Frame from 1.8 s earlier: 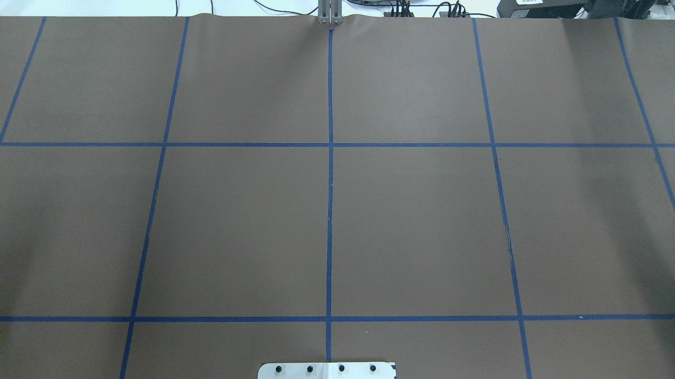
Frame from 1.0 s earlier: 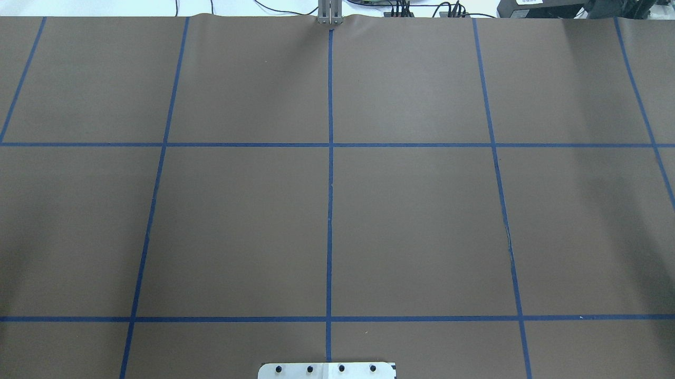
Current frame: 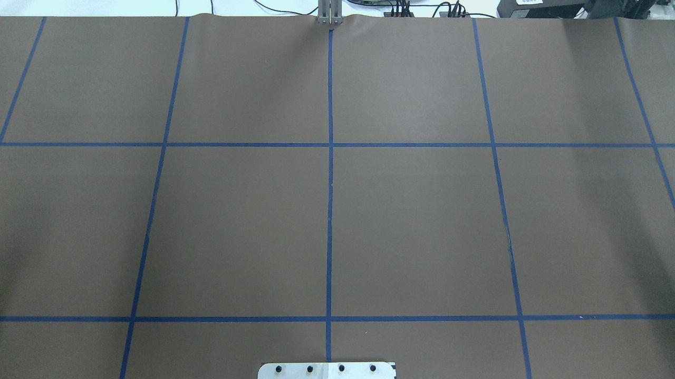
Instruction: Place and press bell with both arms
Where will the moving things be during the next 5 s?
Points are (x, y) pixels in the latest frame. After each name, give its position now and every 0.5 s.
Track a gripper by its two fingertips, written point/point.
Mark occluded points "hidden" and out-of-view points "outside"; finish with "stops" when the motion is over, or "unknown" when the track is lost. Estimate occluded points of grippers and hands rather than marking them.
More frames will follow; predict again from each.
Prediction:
light blue bell: hidden hidden hidden hidden hidden hidden hidden hidden hidden (100, 204) (205, 172)
robot's left gripper: outside outside outside outside outside outside outside outside outside/(23, 274) (89, 194)/(117, 199) (225, 165)/(255, 169)

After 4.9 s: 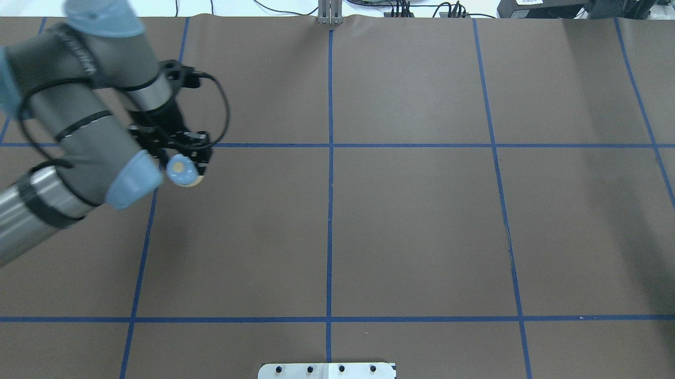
light blue bell: (185, 171) (315, 178) hidden hidden hidden (328, 188) stops
robot's left gripper: (208, 165)/(238, 169) (309, 179)/(338, 180) (318, 189)/(346, 191) (315, 188)/(342, 190) (315, 190)/(346, 192) (301, 156)/(338, 156) (220, 140)/(258, 139) (144, 136)/(181, 138) (133, 138)/(171, 140) stops
robot's right gripper: outside outside outside outside outside (635, 150)/(670, 146) (502, 131)/(539, 132) (379, 168)/(405, 173) (340, 181)/(345, 183) (337, 185)/(337, 185) (332, 183)/(332, 183)

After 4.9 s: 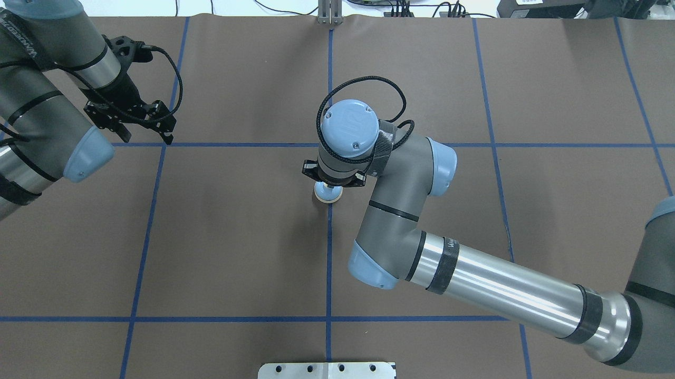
robot's left gripper: (132, 139)/(170, 141) (132, 138)/(170, 141) (132, 138)/(170, 141) (127, 137)/(166, 140) (63, 134)/(101, 141) outside outside outside outside outside outside
robot's right gripper: (332, 184)/(332, 184) (331, 184)/(331, 184) (330, 180)/(330, 180) (424, 162)/(424, 162) (567, 152)/(567, 152) outside outside outside stops

